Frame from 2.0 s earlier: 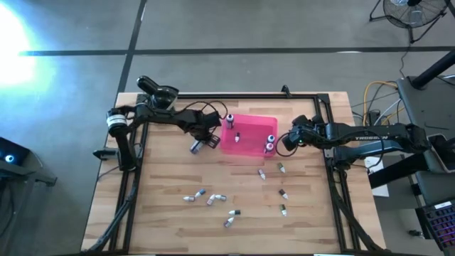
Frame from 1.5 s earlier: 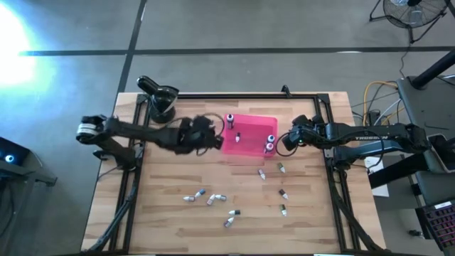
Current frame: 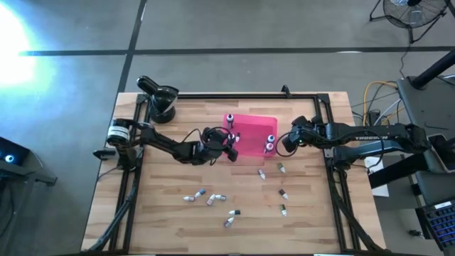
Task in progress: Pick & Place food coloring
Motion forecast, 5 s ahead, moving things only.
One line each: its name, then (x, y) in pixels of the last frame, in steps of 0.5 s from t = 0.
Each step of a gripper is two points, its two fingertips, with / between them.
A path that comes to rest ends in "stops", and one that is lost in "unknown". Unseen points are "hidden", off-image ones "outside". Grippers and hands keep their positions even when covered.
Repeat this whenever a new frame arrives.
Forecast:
robot's left gripper: (232, 134)/(235, 136) (229, 138)/(232, 140) (227, 140)/(230, 143) (229, 138)/(232, 141) (229, 135)/(232, 138) (226, 137)/(229, 140) (225, 138)/(228, 141) (225, 135)/(231, 141) (218, 144)/(223, 151) (203, 175)/(205, 183) (202, 174)/(204, 183)
robot's right gripper: (289, 133)/(297, 128) (289, 133)/(297, 128) (289, 133)/(297, 128) (289, 133)/(296, 128) (288, 133)/(296, 128) (290, 131)/(298, 126) (290, 131)/(298, 126) (291, 131)/(299, 127) (291, 131)/(299, 127) (290, 134)/(297, 128) (295, 168)/(299, 162)

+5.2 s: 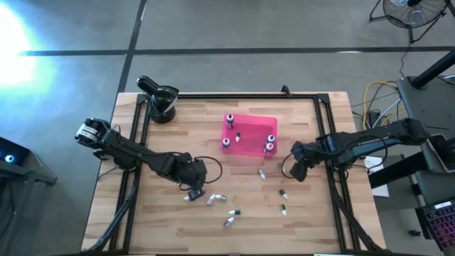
small olive food coloring bottle: (282, 168) hidden hidden hidden hidden hidden hidden hidden (253, 128) stops
robot's left gripper: (199, 174)/(202, 182) (196, 172)/(198, 180) (187, 167)/(189, 173) stops
robot's right gripper: (293, 171)/(298, 165) (285, 170)/(292, 166) (281, 173)/(289, 169) (280, 171)/(288, 168) (280, 171)/(285, 168) (281, 170)/(283, 169) (258, 164)/(260, 163) (253, 129)/(259, 124) (284, 178)/(290, 171) (284, 198)/(291, 193) (286, 200)/(293, 194)

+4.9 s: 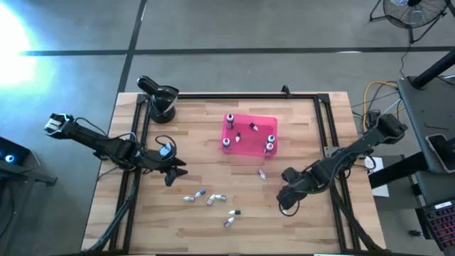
robot's right gripper: (286, 200)/(293, 195) (282, 201)/(289, 195) (281, 199)/(287, 194) (281, 195)/(285, 191) (275, 187)/(276, 186) (256, 136)/(260, 134) (274, 161)/(281, 154) (283, 206)/(291, 202) (281, 213)/(289, 207) (283, 209)/(286, 207) (267, 182)/(269, 181)

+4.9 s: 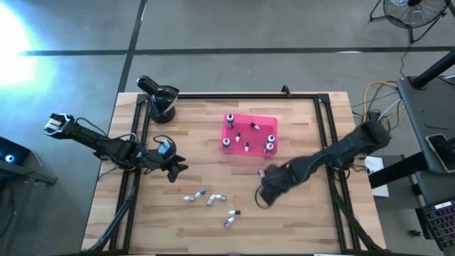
small gray-label food coloring bottle: (262, 174) (262, 174) hidden hidden hidden hidden hidden (229, 133) stops
small dark food coloring bottle: (237, 137) (237, 137) (237, 137) (237, 137) (237, 137) (237, 137) (237, 137) hidden hidden (246, 127) (246, 127)
robot's left gripper: (186, 160)/(188, 165) (186, 160)/(189, 165) (186, 160)/(189, 165) (186, 160)/(189, 165) (186, 161)/(189, 166) (186, 161)/(189, 166) (186, 161)/(189, 166) (186, 163)/(188, 168) (186, 187)/(185, 195) (189, 192)/(188, 201) (192, 192)/(192, 201)
robot's right gripper: (273, 194)/(275, 193) (259, 134)/(263, 132) (272, 153)/(279, 149) (265, 176)/(273, 173) (260, 177)/(266, 173) (260, 176)/(262, 175) (244, 137)/(248, 135) (248, 135)/(255, 130) (259, 156)/(266, 150) (262, 163)/(269, 157) (266, 164)/(274, 159)

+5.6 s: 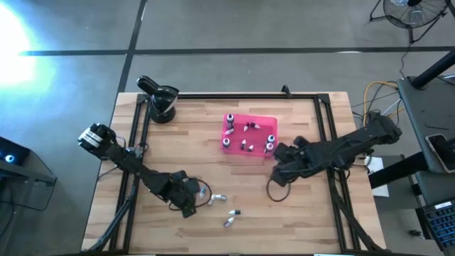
small purple food coloring bottle: hidden hidden hidden (237, 136) (237, 136) (237, 136) (237, 136) (237, 136) (237, 136) (238, 130) (238, 125)
small blue food coloring bottle: (202, 193) (202, 193) (202, 193) (202, 193) hidden hidden hidden hidden hidden (259, 129) (260, 128)
robot's left gripper: (196, 196)/(197, 198) (210, 159)/(212, 161) (232, 112)/(234, 114) (220, 122)/(225, 129) (194, 161)/(202, 165) (199, 187)/(207, 188) (202, 192)/(209, 194) (205, 187)/(205, 187) (233, 120)/(235, 122) (227, 129)/(232, 136) (210, 180)/(217, 185)
robot's right gripper: (279, 162)/(283, 157) (296, 145)/(299, 142) (285, 151)/(288, 149) (286, 150)/(289, 148) (286, 147)/(289, 144) (287, 149)/(289, 146) stops

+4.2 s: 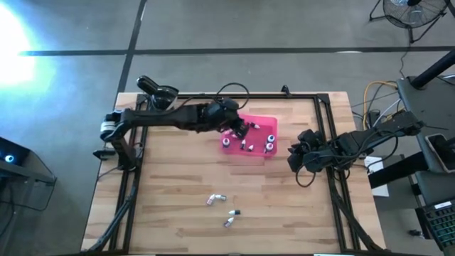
small purple food coloring bottle: (237, 136) (238, 126) (238, 124) (238, 124) (238, 124) (238, 124) (238, 124) hidden (238, 124) stops
small mauve food coloring bottle: (211, 200) (211, 200) (211, 200) hidden hidden hidden hidden hidden (237, 131) stops
robot's left gripper: (237, 115)/(242, 118) (213, 151)/(218, 158) (206, 186)/(213, 190) (209, 195)/(216, 199) (208, 196)/(214, 200) (211, 194)/(212, 195) (242, 137)/(243, 138) (240, 134)/(246, 140) (224, 188)/(226, 197) (219, 192)/(219, 201) (219, 195)/(219, 203)
robot's right gripper: (289, 149)/(292, 147) (289, 149)/(292, 146) (289, 151)/(292, 149) (290, 153)/(292, 150) (290, 153)/(292, 150) (290, 154)/(293, 151) (290, 153)/(292, 151) (290, 153)/(293, 151) (274, 173)/(275, 170) (265, 190)/(265, 186) (255, 193)/(256, 189)

